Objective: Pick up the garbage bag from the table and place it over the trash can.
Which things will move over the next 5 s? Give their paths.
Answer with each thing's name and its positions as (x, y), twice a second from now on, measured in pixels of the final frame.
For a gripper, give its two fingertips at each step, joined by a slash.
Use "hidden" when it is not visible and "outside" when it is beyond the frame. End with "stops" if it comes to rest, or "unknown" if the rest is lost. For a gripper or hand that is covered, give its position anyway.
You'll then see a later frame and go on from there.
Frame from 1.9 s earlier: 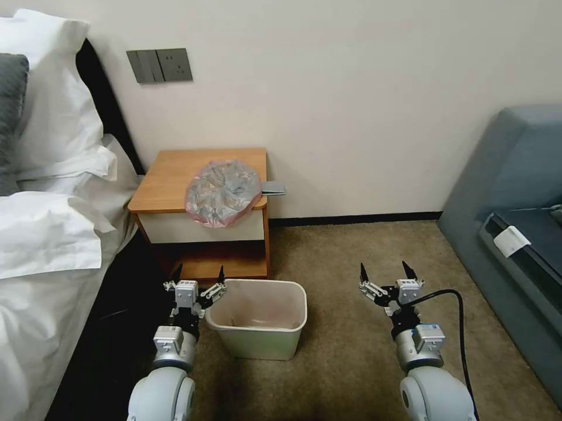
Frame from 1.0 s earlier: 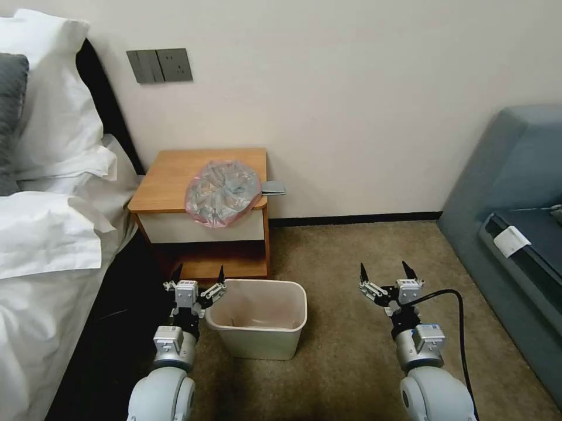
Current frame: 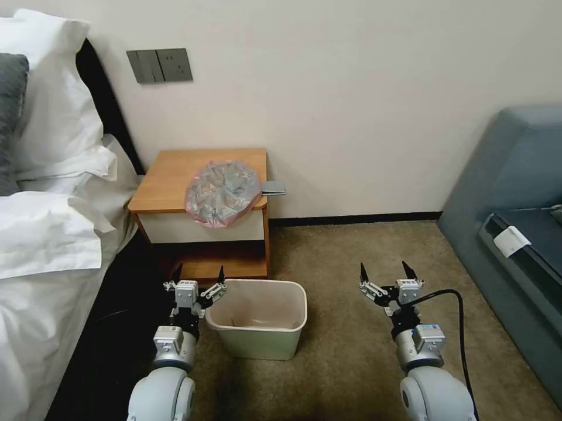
gray garbage bag with pink rim: (225, 193) (225, 193) (225, 193) (225, 193) (225, 193) (225, 193) (225, 193) (225, 193) (225, 193) (225, 193) (225, 210)
robot's left gripper: (183, 265)/(222, 266) (183, 265)/(222, 266) (155, 263)/(200, 261) (104, 261)/(161, 254) (109, 267)/(165, 261) (114, 269)/(168, 265) (116, 267)/(169, 261) (112, 268)/(166, 262) stops
robot's right gripper: (404, 264)/(363, 265) (404, 264)/(363, 265) (408, 266)/(365, 267) (425, 272)/(375, 273) (423, 270)/(375, 267) (364, 245)/(341, 228) (307, 223)/(296, 201) (286, 209)/(279, 185) (282, 196)/(276, 180) (277, 188)/(276, 184) (283, 197)/(283, 197)

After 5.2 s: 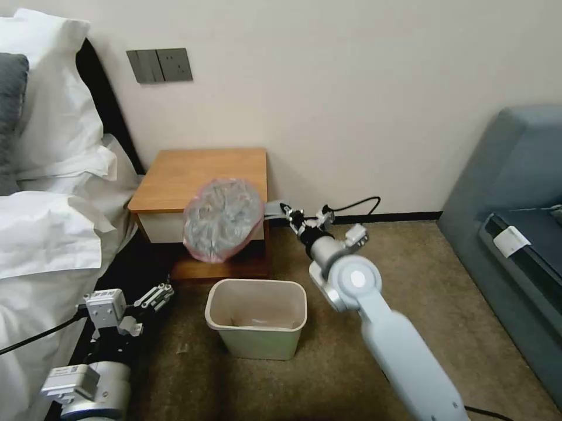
gray garbage bag with pink rim: (225, 218) (216, 275) (221, 306) (220, 308) (223, 306) (224, 306) (225, 306) (225, 306) (226, 307) (227, 307) (230, 306)
robot's left gripper: (112, 267)/(166, 260) (114, 264)/(167, 259) (118, 266)/(170, 260) (119, 268)/(170, 262) (123, 269)/(174, 264) (176, 279)/(218, 280) (185, 288)/(221, 284) (199, 288)/(215, 286) (200, 294)/(219, 292) (201, 300)/(221, 297) (207, 299)/(226, 296)
robot's right gripper: (282, 207)/(281, 207) (261, 253)/(261, 253) (275, 284)/(275, 284) (283, 295)/(272, 287) (297, 299)/(273, 282) (315, 288)/(292, 269) (346, 282)/(323, 260) (355, 280)/(333, 257) (355, 281)/(333, 257) (355, 284)/(333, 260) (358, 286)/(336, 263)

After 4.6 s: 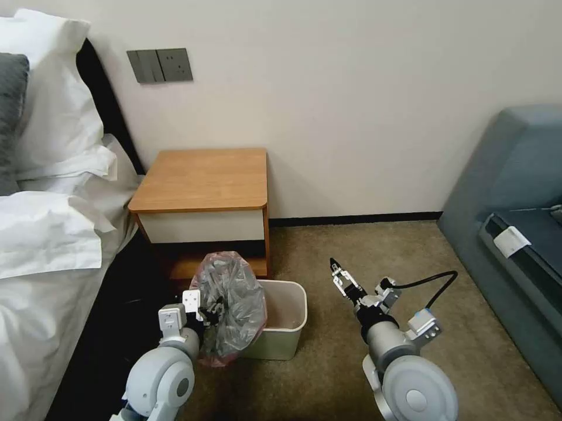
gray garbage bag with pink rim: (227, 307) (231, 306) (232, 304) (229, 293) (226, 280) (225, 274) (223, 273) (224, 272) (225, 271) (228, 272) (231, 271)
pale plastic trash can: (257, 318) (257, 318) (260, 315) (259, 300) (257, 284) (258, 280) (258, 282) (259, 282) (259, 281) (256, 276) (252, 270)
robot's left gripper: (202, 300)/(222, 297) (208, 298)/(227, 296) (215, 297)/(221, 296) (212, 289)/(215, 288) (207, 264)/(210, 263) (204, 258)/(208, 258) (204, 258)/(208, 259) (204, 256)/(208, 257) (205, 256)/(209, 256) (202, 257)/(205, 257) (194, 254)/(198, 254)
robot's right gripper: (355, 284)/(333, 261) (359, 287)/(337, 263) (360, 288)/(337, 264) (359, 279)/(336, 257) (336, 243)/(308, 234) (283, 239)/(254, 238) (266, 239)/(238, 241) (251, 236)/(239, 236) (244, 233)/(244, 233) (257, 227)/(257, 227) (289, 216)/(289, 216)

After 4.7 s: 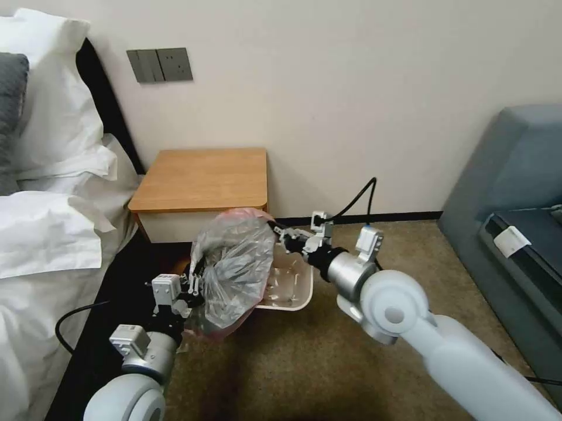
gray garbage bag with pink rim: (230, 272) (232, 270) (233, 268) (234, 267) (234, 266) (233, 265) (234, 264) (238, 262) (242, 261) (238, 258) (234, 254)
pale plastic trash can: (255, 273) (250, 269) (246, 265) (241, 261) (241, 259) (241, 258) (241, 258) (242, 259) (243, 261) (239, 256) (234, 251)
robot's left gripper: (199, 256)/(203, 256) (193, 254)/(197, 253) (188, 250)/(192, 250) (188, 244)/(191, 244) (187, 242)/(190, 241) (186, 240)/(190, 240) (187, 241)/(191, 241) (189, 241)/(193, 241) (187, 236)/(191, 236) (183, 237)/(187, 237) (180, 234)/(183, 233)
robot's right gripper: (270, 223)/(270, 223) (299, 213)/(299, 213) (310, 212)/(310, 212) (305, 223)/(289, 223) (297, 223)/(269, 222) (285, 219)/(270, 218) (282, 211)/(282, 211) (290, 205)/(290, 205) (304, 219)/(304, 219) (324, 222)/(311, 220) (316, 238)/(290, 229)

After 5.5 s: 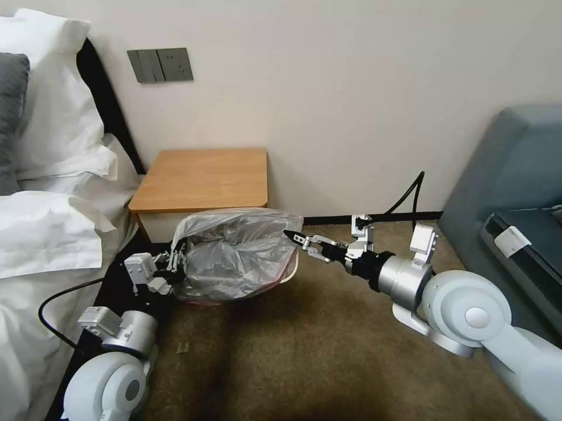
gray garbage bag with pink rim: (235, 253) (236, 253) (238, 252) (239, 251) (239, 250) (238, 251) (239, 251) (240, 251) (235, 248) (227, 244) (227, 244)
robot's left gripper: (182, 232)/(186, 232) (183, 232)/(186, 232) (183, 234)/(187, 233) (186, 236)/(189, 236) (185, 236)/(189, 235) (184, 235)/(187, 234) (184, 236)/(188, 236) (185, 235)/(189, 234) (176, 234)/(180, 233) (171, 232)/(174, 231) (171, 229)/(174, 229)
robot's right gripper: (314, 239)/(287, 232) (303, 236)/(291, 233) (298, 232)/(298, 232) (305, 216)/(305, 216) (303, 227)/(300, 226) (304, 228)/(300, 228) (306, 216)/(306, 216) (309, 233)/(309, 233) (317, 224)/(310, 224) (298, 269)/(274, 263) (293, 259)/(268, 236)

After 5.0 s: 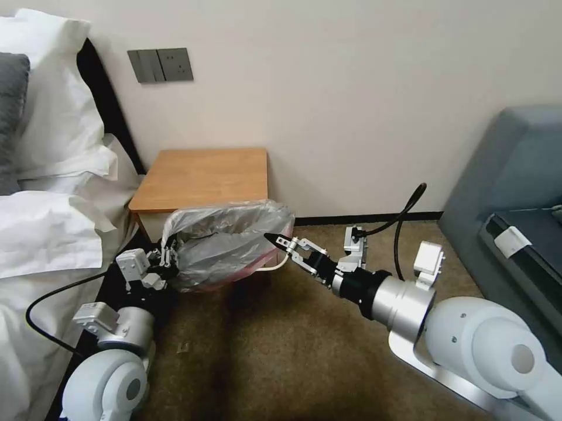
gray garbage bag with pink rim: (227, 244) (229, 243) (231, 243) (233, 243) (233, 242) (232, 242) (231, 241) (231, 240) (233, 238) (235, 235) (238, 232)
robot's right gripper: (293, 259)/(268, 236) (288, 258)/(263, 235) (286, 260)/(260, 238) (284, 258)/(258, 236) (274, 249)/(260, 238) (264, 245)/(263, 245) (264, 259)/(264, 259) (268, 269)/(268, 269) (277, 274)/(277, 274) (290, 265)/(290, 265) (293, 247)/(293, 246)

